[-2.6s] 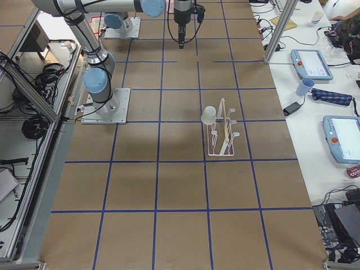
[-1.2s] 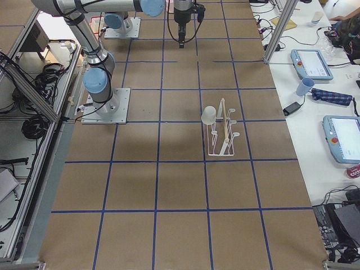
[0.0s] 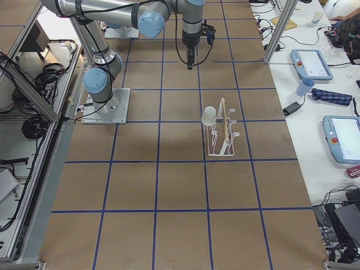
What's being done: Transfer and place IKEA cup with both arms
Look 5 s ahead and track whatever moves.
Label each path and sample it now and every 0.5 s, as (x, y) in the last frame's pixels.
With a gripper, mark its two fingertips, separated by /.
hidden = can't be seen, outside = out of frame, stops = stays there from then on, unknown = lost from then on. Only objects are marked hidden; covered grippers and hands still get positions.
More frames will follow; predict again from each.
white IKEA cup: (209, 115) (209, 115) (209, 115) (209, 115) (209, 115) (209, 115) (209, 115) (209, 115) (207, 112) (206, 108) (203, 100)
robot's right gripper: (190, 56)/(190, 69) (198, 78)/(200, 91) (202, 93)/(206, 107) (207, 102)/(209, 116) (208, 104)/(208, 118) (209, 105)/(210, 119) (211, 107)/(211, 120) (210, 108)/(211, 119) (209, 107)/(210, 117) (209, 104)/(210, 113) (205, 96)/(206, 106)

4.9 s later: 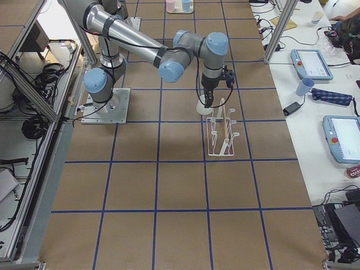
white IKEA cup: (204, 105) (200, 78) (196, 53) hidden hidden hidden hidden hidden hidden hidden hidden
robot's right gripper: (206, 98)/(207, 108) (200, 80)/(201, 90) (198, 42)/(198, 55) (199, 5)/(197, 19) outside outside outside stops

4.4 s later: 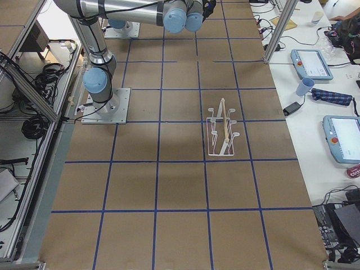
robot's right gripper: outside outside outside outside outside/(195, 4) (195, 15)/(187, 32) (190, 31)/(183, 47) (185, 41)/(179, 52) (185, 46)/(181, 57) stops

